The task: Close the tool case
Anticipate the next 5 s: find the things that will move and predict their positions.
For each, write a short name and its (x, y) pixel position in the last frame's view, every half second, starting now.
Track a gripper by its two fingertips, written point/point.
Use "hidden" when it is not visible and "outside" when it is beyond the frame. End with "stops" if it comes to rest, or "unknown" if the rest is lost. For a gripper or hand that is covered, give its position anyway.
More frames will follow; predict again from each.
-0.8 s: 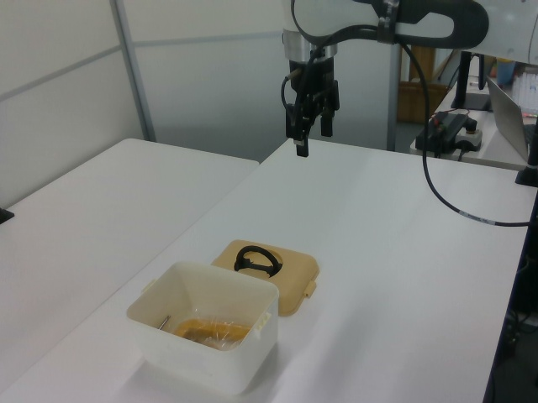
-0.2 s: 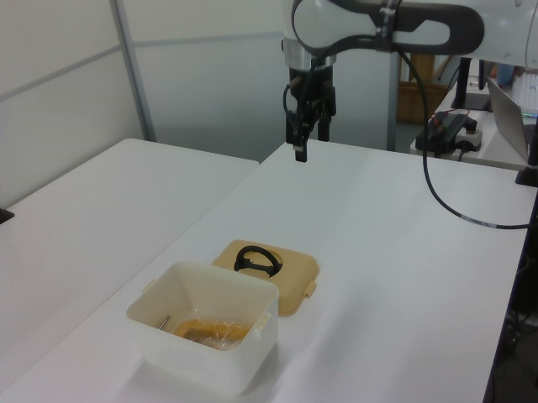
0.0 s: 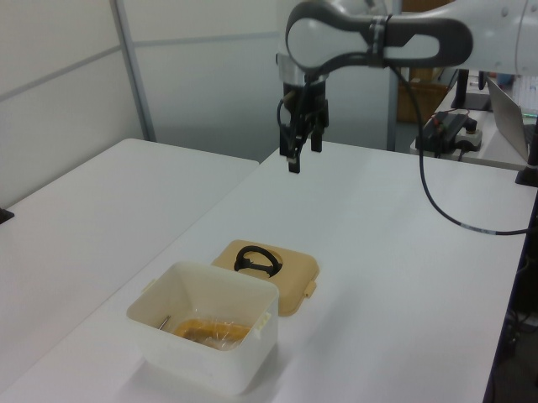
tan case lid with black handle: (262, 276) (262, 276) (262, 276) (262, 276) (262, 277) (263, 276) (263, 273) (267, 260) (274, 229) (262, 220) (240, 241)
gripper: (316, 152)/(296, 172) (299, 181)/(279, 202) (281, 212)/(260, 235) (277, 231)/(255, 255) (276, 240)/(255, 262) (270, 249)/(256, 262) (261, 251)/(259, 254) (261, 237)/(258, 240) (278, 198)/(276, 200) (262, 188)/(259, 190) (238, 212)/(234, 215)

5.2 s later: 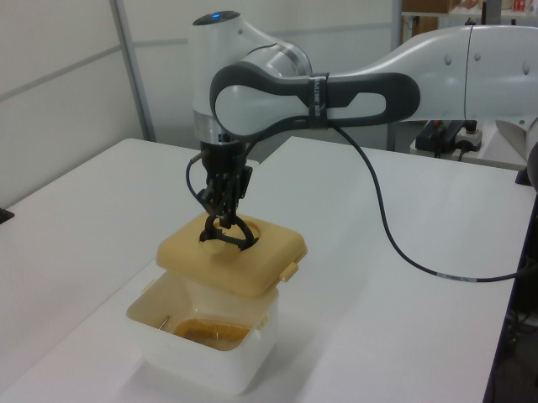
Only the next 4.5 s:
tan case lid with black handle: (232, 253) (222, 280) (209, 292) (204, 297) stops
gripper: (231, 222)/(227, 225) (219, 248)/(216, 251) (208, 261)/(204, 264) (200, 269)/(196, 273) (207, 266)/(186, 286) (230, 241)/(201, 270) (269, 187)/(242, 211) (306, 155)/(278, 175) (326, 137)/(299, 155) (333, 134)/(306, 152)

